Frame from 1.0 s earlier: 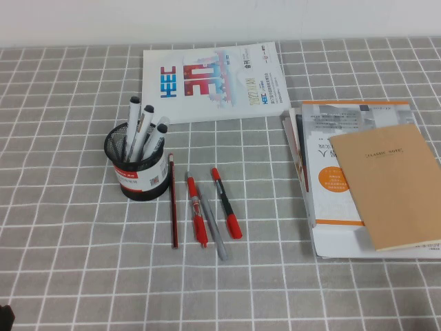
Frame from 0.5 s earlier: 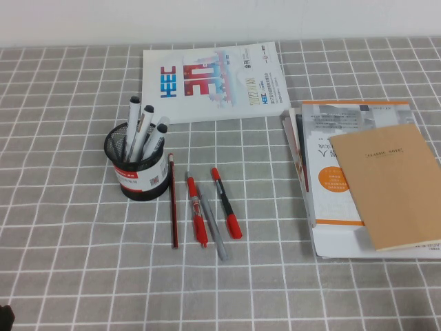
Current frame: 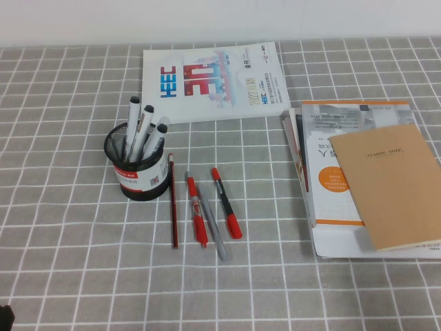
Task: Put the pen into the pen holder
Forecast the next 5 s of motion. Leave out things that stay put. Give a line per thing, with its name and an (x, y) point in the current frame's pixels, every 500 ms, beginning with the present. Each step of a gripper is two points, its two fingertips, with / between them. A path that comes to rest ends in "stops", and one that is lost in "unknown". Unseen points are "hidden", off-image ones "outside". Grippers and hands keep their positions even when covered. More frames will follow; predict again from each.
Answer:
red and black marker pen: (227, 203) (227, 203) (227, 203) (227, 203) (227, 203) (227, 203) (227, 203) (227, 204) (226, 206) (224, 208) (216, 191)
robot's right gripper: outside outside outside outside (362, 184)/(362, 184) (254, 177)/(263, 173) (217, 199)/(236, 191) (226, 200)/(238, 195) (226, 200)/(226, 199) (214, 210)/(228, 202) (218, 195)/(222, 193)

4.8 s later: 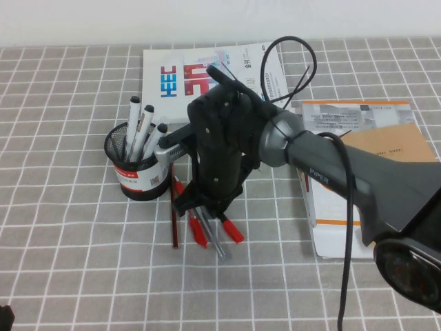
red and black marker pen: (218, 212) (215, 168) (150, 103) (114, 103) (116, 125) (124, 142) stops
robot's right gripper: (216, 211)/(219, 208) (213, 181)/(217, 180) (152, 91)/(156, 90) (102, 100)/(107, 98) (106, 98)/(117, 94) (110, 80)/(110, 79) (227, 160)/(227, 160) (350, 234)/(350, 234) outside outside outside

